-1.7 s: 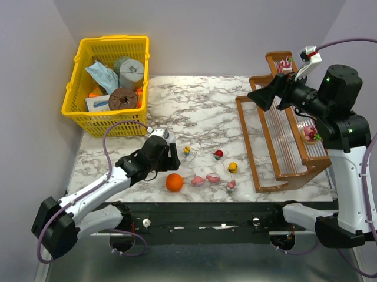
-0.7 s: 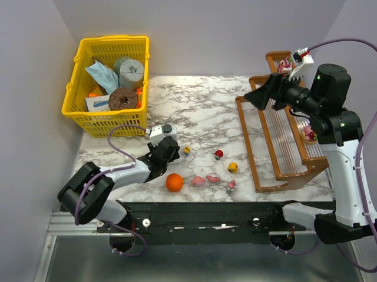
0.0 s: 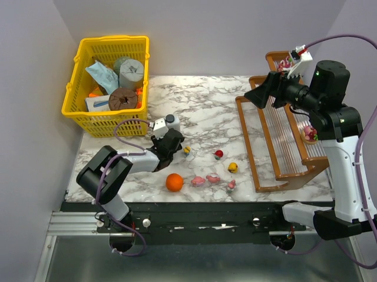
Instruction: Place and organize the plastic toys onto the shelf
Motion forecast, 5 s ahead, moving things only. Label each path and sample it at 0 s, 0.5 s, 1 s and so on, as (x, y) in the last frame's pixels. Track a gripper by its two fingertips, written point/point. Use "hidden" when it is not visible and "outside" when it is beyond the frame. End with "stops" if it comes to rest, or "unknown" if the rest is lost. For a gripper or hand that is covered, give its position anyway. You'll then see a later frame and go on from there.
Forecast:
white bottle with black cap: (172, 128) (173, 120) (173, 113) stops
pink plastic toy: (198, 182) (198, 182) (198, 182) (198, 182) (198, 182) (198, 182) (198, 182) hidden hidden hidden (247, 118)
robot's left gripper: (165, 144)/(176, 141) (166, 133)/(176, 130) (166, 124)/(176, 122) (167, 132)/(179, 129) (172, 137)/(189, 138) (159, 132)/(178, 133) (152, 128)/(172, 130) (148, 126)/(169, 127) (145, 126)/(166, 127) stops
robot's right gripper: (246, 94)/(263, 90) (246, 95)/(263, 91) (247, 94)/(264, 91) (249, 99)/(266, 94) (229, 121)/(244, 114) (198, 175)/(208, 158) (196, 188)/(200, 173) (196, 184)/(198, 176) (192, 167)/(197, 160) (218, 130)/(226, 127) (242, 117)/(251, 116)

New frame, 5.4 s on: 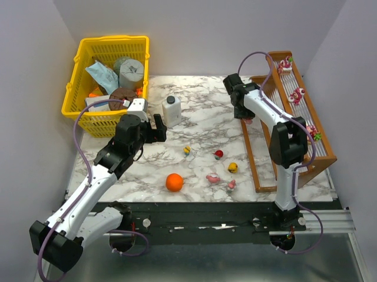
robot's right gripper: (244, 118)/(252, 118) (245, 116)/(253, 116) (245, 113)/(253, 113) (245, 116)/(253, 116) (244, 116)/(252, 116) (243, 112)/(253, 112) (243, 112)/(253, 112) (240, 111)/(253, 110) (218, 112)/(233, 109) (204, 165)/(213, 153) (203, 173)/(217, 168)

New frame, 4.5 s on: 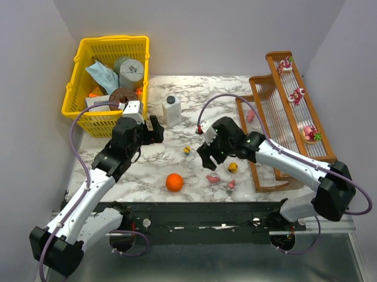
pink plastic toy: (213, 179) (213, 179) (213, 179) (213, 178) (210, 177) (208, 176) (205, 177) (203, 178) stops
robot's left gripper: (143, 128)/(162, 128) (144, 133)/(163, 132) (144, 135)/(163, 133) (143, 136)/(163, 135) (143, 137)/(162, 135) (143, 138)/(162, 137) (142, 138)/(161, 137) (139, 136)/(159, 135) stops
robot's right gripper: (204, 165)/(213, 153) (203, 173)/(217, 168) (204, 170)/(221, 172) (204, 175)/(221, 178) (205, 175)/(216, 175) (198, 179)/(206, 172) (195, 183)/(202, 170) (193, 166)/(210, 158) (196, 173)/(213, 179) (194, 173)/(206, 178) (197, 175)/(205, 177)

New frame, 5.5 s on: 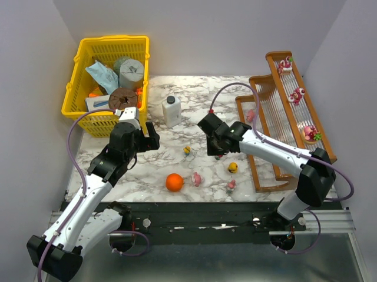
pink plastic toy: (197, 179) (189, 185) (190, 186) (192, 185) (193, 186) (193, 187) (189, 188) (186, 190) (187, 190) (187, 189) (188, 187)
orange ball: (174, 182) (166, 182) (156, 178) (160, 184) (157, 187) (155, 188) stops
robot's right gripper: (211, 153)/(211, 153) (191, 167)/(202, 164) (180, 188)/(192, 181) (182, 190)/(196, 181) (186, 189)/(196, 181) (186, 189)/(195, 185) (179, 187)/(188, 187) (180, 189)/(189, 193) (181, 189)/(190, 194) (181, 187)/(190, 193) (181, 185)/(193, 191)

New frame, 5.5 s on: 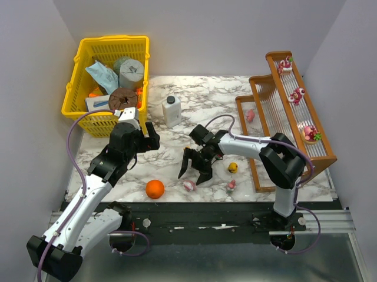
pink plastic toy: (189, 186) (189, 186) (189, 186) (189, 186) (189, 186) (190, 185) (191, 185) (192, 184) (193, 184) (193, 186) (205, 173)
robot's left gripper: (139, 138)/(159, 136) (148, 146)/(165, 143) (170, 177)/(180, 169) (186, 189)/(198, 179) (180, 192)/(189, 182) (183, 189)/(191, 178) (187, 188)/(194, 178) stops
robot's right gripper: (180, 178)/(196, 184) (188, 161)/(206, 166) (204, 137)/(225, 138) (212, 138)/(233, 136) (217, 133)/(238, 130) (219, 133)/(240, 130) (220, 133)/(241, 130) (222, 134)/(243, 131) (224, 133)/(246, 130) stops

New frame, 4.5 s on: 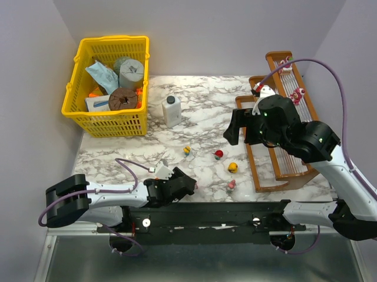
pink plastic toy: (193, 186) (206, 172) (221, 156) (234, 146) (247, 143) (254, 141) stops
robot's left gripper: (188, 187)/(195, 181) (189, 186)/(195, 180) (208, 162)/(216, 158) (235, 145)/(244, 145) (246, 142)/(254, 142) (250, 141)/(257, 140) (251, 141)/(259, 140) (250, 138)/(257, 137) stops
robot's right gripper: (225, 134)/(247, 131) (227, 134)/(249, 131) (233, 133)/(255, 130) (250, 126)/(273, 124) (257, 124)/(280, 121) (262, 127)/(285, 124) (261, 130)/(284, 127) (260, 129)/(283, 127) stops

